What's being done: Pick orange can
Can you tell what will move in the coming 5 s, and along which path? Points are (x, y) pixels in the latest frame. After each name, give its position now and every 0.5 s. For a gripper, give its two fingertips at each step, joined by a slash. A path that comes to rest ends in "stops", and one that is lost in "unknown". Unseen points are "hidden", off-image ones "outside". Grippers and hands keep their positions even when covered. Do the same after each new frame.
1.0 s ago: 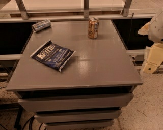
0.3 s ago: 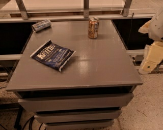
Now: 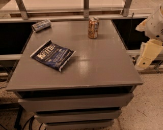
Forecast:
robot gripper: (138, 68)/(136, 29) (129, 62)/(130, 26) (119, 56)/(123, 23) (112, 51)/(119, 21) (106, 47)/(114, 19) (99, 43)/(110, 17) (95, 41)/(106, 17) (92, 40)/(103, 17) (89, 40)/(101, 18) (89, 40)/(101, 18) (89, 40)/(101, 19)

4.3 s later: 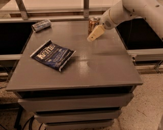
orange can: (93, 28) (93, 28) (93, 28) (93, 28) (93, 28) (93, 28) (94, 28) (93, 28) (91, 29) (89, 29) (89, 29)
robot gripper: (89, 40)/(101, 18) (89, 40)/(101, 19) (88, 41)/(101, 20) (89, 41)/(102, 21) (89, 40)/(103, 21) (88, 38)/(102, 20) (86, 37)/(100, 19) (85, 36)/(97, 19) (85, 34)/(93, 21) (84, 33)/(90, 23) (85, 32)/(90, 23)

